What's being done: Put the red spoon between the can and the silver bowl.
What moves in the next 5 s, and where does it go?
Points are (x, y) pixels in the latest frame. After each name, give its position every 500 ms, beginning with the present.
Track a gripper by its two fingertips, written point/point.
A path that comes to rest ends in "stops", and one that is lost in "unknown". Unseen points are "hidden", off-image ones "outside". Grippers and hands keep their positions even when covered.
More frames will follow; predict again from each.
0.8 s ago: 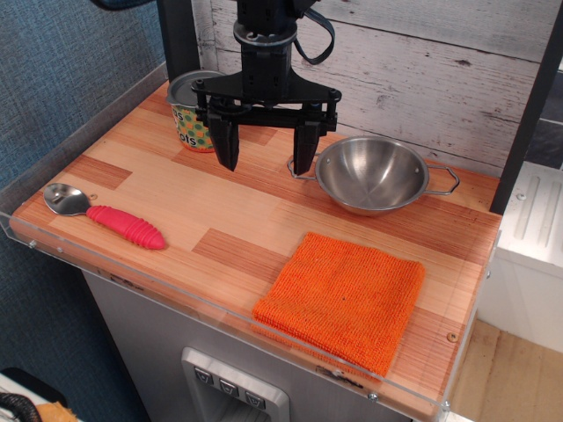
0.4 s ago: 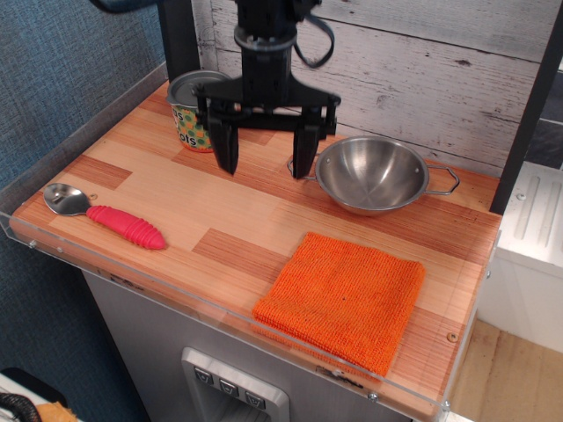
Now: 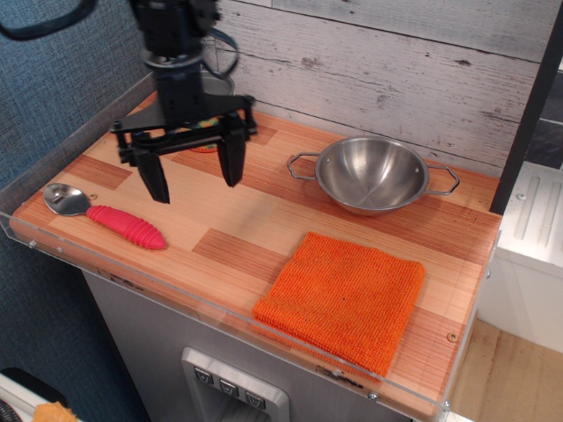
red-handled spoon: (106, 217) (106, 217) (106, 217) (113, 212) (125, 203) (120, 209) (141, 222) (169, 217) (190, 195) (219, 182) (242, 175)
black robot gripper: (165, 202)/(233, 185) (128, 217)/(186, 195) (99, 230)/(151, 206) (102, 230)/(143, 209) (116, 222)/(142, 207) (109, 228)/(135, 212) (126, 236)/(159, 227) (152, 225)/(188, 225) (179, 197)/(208, 204) (209, 181)/(234, 191) (231, 176)/(255, 185)

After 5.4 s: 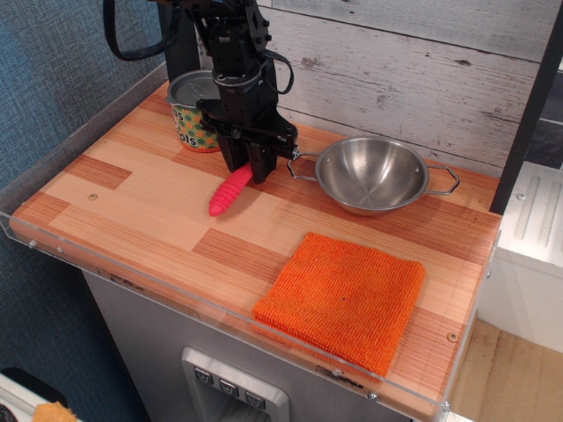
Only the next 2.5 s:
black robot gripper: (236, 173)/(259, 183) (224, 171)/(267, 185) (199, 147)/(251, 161) (192, 137)/(251, 151) (194, 138)/(261, 151) (143, 133)/(223, 148)

